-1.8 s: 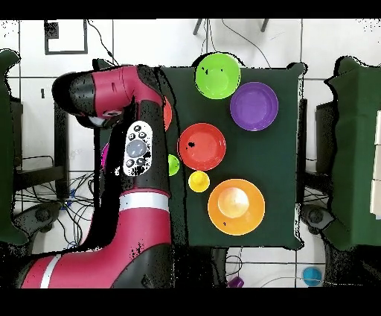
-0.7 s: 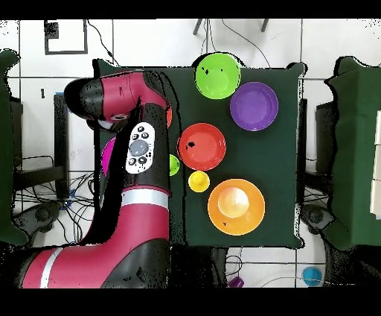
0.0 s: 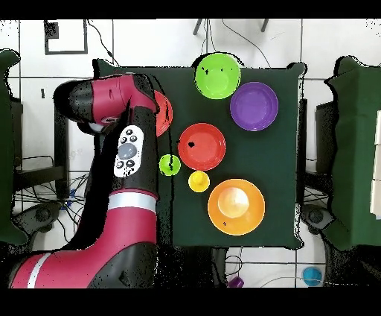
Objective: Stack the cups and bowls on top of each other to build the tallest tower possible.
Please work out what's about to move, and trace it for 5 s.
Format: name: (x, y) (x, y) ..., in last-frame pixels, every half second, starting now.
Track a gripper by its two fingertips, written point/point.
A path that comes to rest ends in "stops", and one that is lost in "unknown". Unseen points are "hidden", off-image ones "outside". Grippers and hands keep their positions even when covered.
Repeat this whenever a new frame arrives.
magenta bowl: hidden (130, 163) (130, 163) (130, 163) (130, 163) (128, 161) (115, 152) (113, 150) (113, 150) (124, 159) (131, 163)
gripper: (129, 124)/(138, 130) (120, 129)/(129, 135) (119, 135)/(128, 141) (123, 135)/(131, 141) (123, 135)/(131, 141) (121, 133)/(129, 139) (120, 128)/(128, 134) (119, 130)/(126, 137) (118, 130)/(125, 137) (118, 130)/(125, 136) (114, 125)/(121, 133)

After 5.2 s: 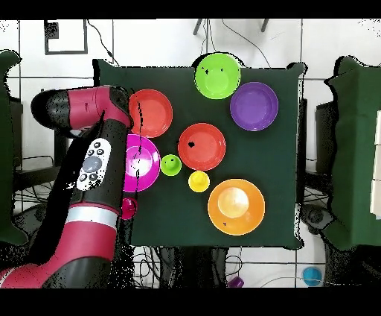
gripper: (112, 122)/(120, 130) (108, 117)/(116, 126) (110, 121)/(119, 129) (118, 127)/(126, 135) (126, 132)/(134, 140) (128, 129)/(135, 138) (125, 129)/(132, 137) (125, 129)/(133, 138) (127, 132)/(134, 140) (127, 132)/(134, 140) (128, 132)/(132, 136)

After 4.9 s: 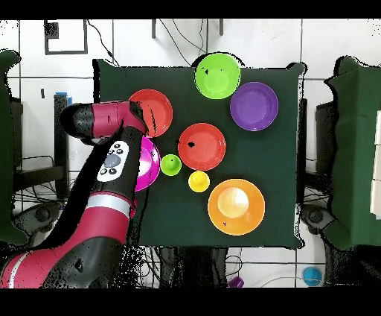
magenta bowl: (132, 163) (135, 158) (136, 156) (136, 155) (134, 152) (134, 149) (145, 139) (158, 130) hidden (194, 110) (202, 96)
gripper: (127, 132)/(132, 137) (126, 131)/(128, 132) (126, 131)/(127, 132) (124, 131)/(124, 131) (116, 126)/(116, 126) (116, 124)/(116, 124) (130, 113)/(130, 113) (147, 104)/(147, 104) (161, 94)/(161, 94) (175, 82)/(175, 82) (185, 68)/(185, 68)

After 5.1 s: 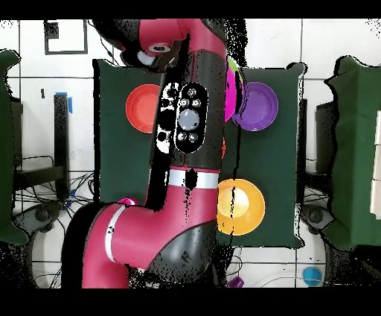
magenta bowl: (203, 94) (208, 90) (209, 87) (208, 85) (210, 83) (217, 79) (216, 75) (214, 73) (218, 72) (223, 72) (226, 72)
gripper: (186, 67)/(186, 67) (192, 64)/(192, 64) (191, 62)/(191, 62) (189, 60)/(189, 60) (191, 59)/(191, 59) (198, 53)/(198, 53) (196, 49)/(196, 49) (194, 50)/(194, 50) (199, 47)/(199, 47) (206, 47)/(206, 47) (206, 48)/(206, 48)

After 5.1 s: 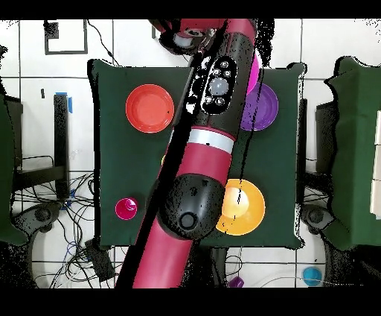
gripper: (206, 48)/(206, 48) (206, 50)/(206, 50) (207, 51)/(207, 51) (209, 52)/(209, 52) (206, 54)/(206, 54) (202, 55)/(202, 55) (203, 55)/(203, 55) (203, 55)/(203, 55) (202, 54)/(202, 54) (205, 56)/(205, 56) (206, 56)/(206, 56)

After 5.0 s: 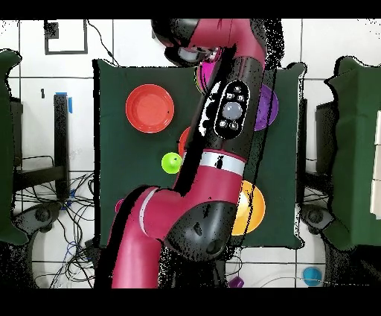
gripper: (206, 56)/(208, 56) (201, 51)/(214, 55) (202, 49)/(215, 53) (203, 45)/(216, 49) (208, 36)/(222, 39) (210, 37)/(225, 41) (214, 51)/(229, 56) (223, 58)/(238, 63) (226, 68)/(241, 73) (212, 88)/(226, 93) (201, 107)/(215, 112)

